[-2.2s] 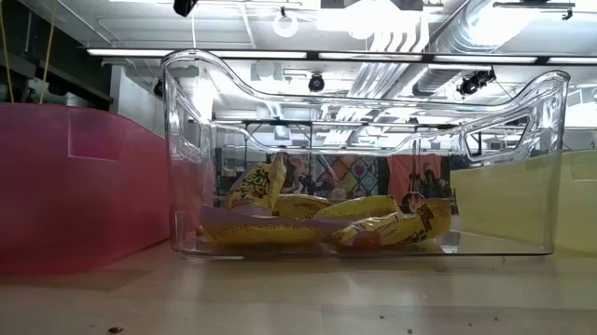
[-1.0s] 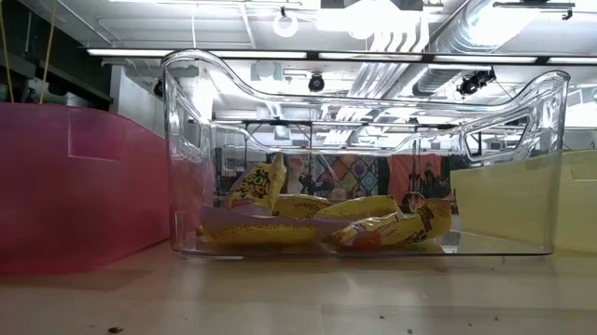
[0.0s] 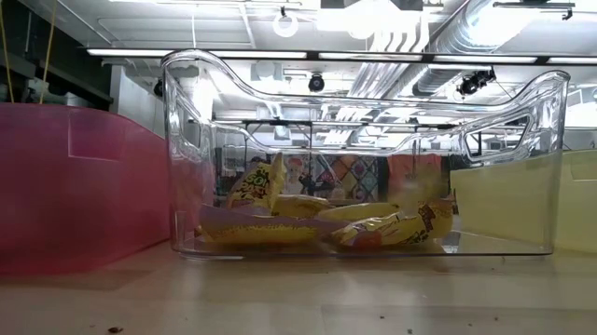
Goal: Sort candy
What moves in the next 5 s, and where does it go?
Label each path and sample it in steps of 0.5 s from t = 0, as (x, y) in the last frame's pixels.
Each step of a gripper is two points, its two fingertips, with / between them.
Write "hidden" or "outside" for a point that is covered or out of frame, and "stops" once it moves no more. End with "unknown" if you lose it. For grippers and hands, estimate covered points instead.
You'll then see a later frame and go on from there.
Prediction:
yellow Sour Patch packet: (417, 194) (423, 203) (429, 212) (432, 217) stops
red candy packet: hidden hidden hidden hidden hidden hidden (306, 177) (364, 82) (534, 99) hidden hidden
robot's right gripper: outside outside outside (295, 98)/(316, 117) (300, 199)/(326, 213) (307, 207)/(319, 212) (305, 175)/(305, 175) (367, 77)/(367, 77) (534, 89)/(534, 89) (566, 109)/(569, 113) outside/(499, 39)

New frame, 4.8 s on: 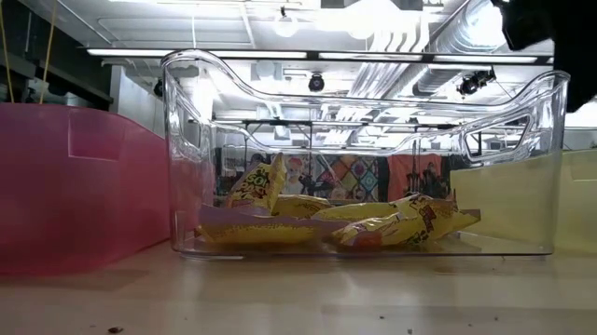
robot's right gripper: (563, 93)/(573, 114) outside outside outside outside outside outside outside outside outside outside

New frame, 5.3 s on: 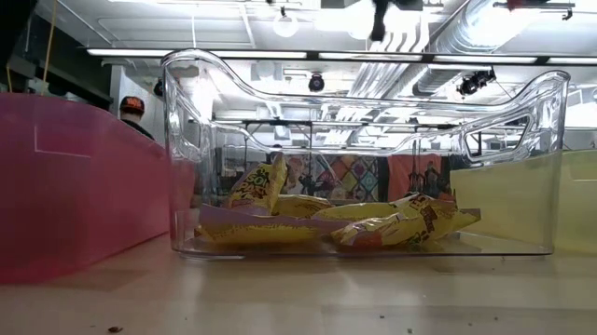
red candy packet: (515, 2) (518, 132) (515, 171) (512, 210) (511, 218) stops
robot's left gripper: outside (510, 48)/(520, 38) outside outside outside outside outside outside outside outside outside
robot's right gripper: outside outside outside outside outside outside outside outside outside outside (561, 63)/(561, 63)

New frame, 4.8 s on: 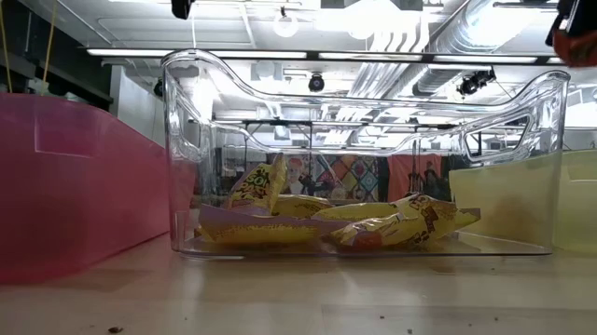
red candy packet: (580, 48) (578, 112) hidden hidden hidden hidden hidden hidden hidden hidden hidden
robot's left gripper: outside outside outside outside outside (238, 17)/outside (179, 116)/(194, 114) (168, 179)/(180, 183) (166, 196)/(176, 203) (186, 183)/(186, 184) (245, 49)/(245, 49)
robot's right gripper: (581, 34)/(580, 35) (546, 95)/(545, 95) (556, 93)/(552, 114) outside outside outside (336, 21)/(344, 42) (338, 25)/(347, 46) (340, 29)/(350, 49) (340, 31)/(350, 51) (336, 25)/(341, 46)

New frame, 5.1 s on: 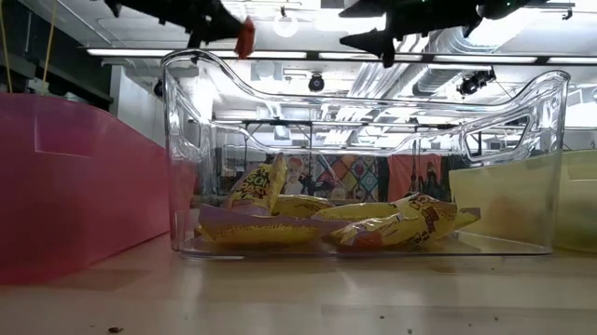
red candy packet: (245, 38) (247, 6) (242, 1) (294, 10) (493, 18) (523, 73) (522, 81) (499, 131) (503, 132) (501, 157) (497, 189)
robot's left gripper: (249, 33)/(249, 33) outside outside outside outside (524, 71)/(535, 62) (522, 75)/(551, 47) (495, 106)/(520, 95) (503, 93)/(530, 80) (468, 90)/(486, 76) (325, 41)/(333, 23)
robot's right gripper: (336, 20)/(339, 42) outside outside outside outside outside outside outside outside outside/(464, 15) outside/(454, 23)

